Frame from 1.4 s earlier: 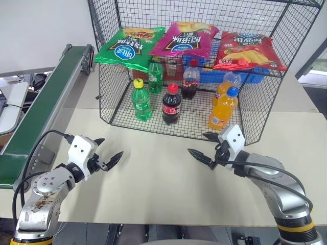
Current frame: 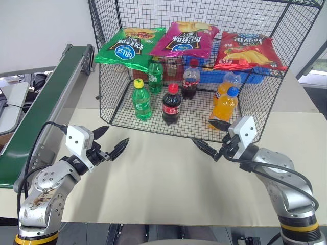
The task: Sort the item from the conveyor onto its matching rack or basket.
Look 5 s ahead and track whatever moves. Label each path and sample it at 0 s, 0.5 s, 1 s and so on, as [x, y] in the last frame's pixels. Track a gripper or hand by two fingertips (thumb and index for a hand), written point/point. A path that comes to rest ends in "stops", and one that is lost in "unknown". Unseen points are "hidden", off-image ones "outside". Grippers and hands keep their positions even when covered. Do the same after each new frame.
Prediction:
green chip bag: [131, 48] [127, 18] [62, 24] [66, 50] [63, 65] [54, 79] [44, 96] [36, 113] [36, 114] [28, 126] [18, 142]
magenta chip bag: [185, 40] [194, 31] [192, 38] [193, 39] [193, 39] [194, 39] [196, 40] stops
left gripper: [109, 126]/[129, 138] [116, 125]/[135, 138] [110, 130]/[130, 142] [101, 136]/[122, 146] [71, 130]/[96, 134] [24, 138]/[42, 125] [0, 140]/[6, 140] [0, 138]/[4, 135] [0, 138]/[3, 134] [0, 139]/[2, 134] [0, 143]/[2, 136]
right gripper: [208, 120]/[191, 138] [208, 118]/[191, 135] [205, 117]/[187, 134] [197, 114]/[181, 134] [179, 104]/[167, 128] [160, 99]/[152, 126] [150, 95]/[143, 125] [152, 94]/[145, 122] [154, 92]/[146, 120] [153, 90]/[145, 119] [153, 90]/[145, 119]
human hand: outside [118, 18]/[113, 27] [64, 31]/[59, 28] [61, 57]/[61, 62] outside outside outside outside outside outside outside

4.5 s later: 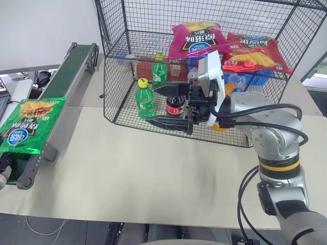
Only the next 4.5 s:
green chip bag: [28, 126] [18, 142] [28, 131] [67, 84] [113, 36] [121, 37] [131, 42] [143, 44] [144, 42] [146, 43]
left gripper: [0, 139]/[2, 134] [0, 143]/[2, 136] [6, 125]/[9, 118] [63, 68]/[68, 60] [89, 14]/[95, 9] [108, 20]/[112, 14] [121, 32]/[124, 25] [131, 41]/[134, 34] [132, 41]/[135, 34] [118, 32]/[130, 20]
right gripper: [153, 90]/[145, 119] [153, 90]/[145, 119] [154, 86]/[146, 116] [166, 69]/[154, 98] [180, 52]/[162, 80] [189, 42]/[166, 66] [189, 36]/[163, 57] [189, 31]/[159, 50] [192, 29]/[161, 46] [192, 29]/[161, 46]

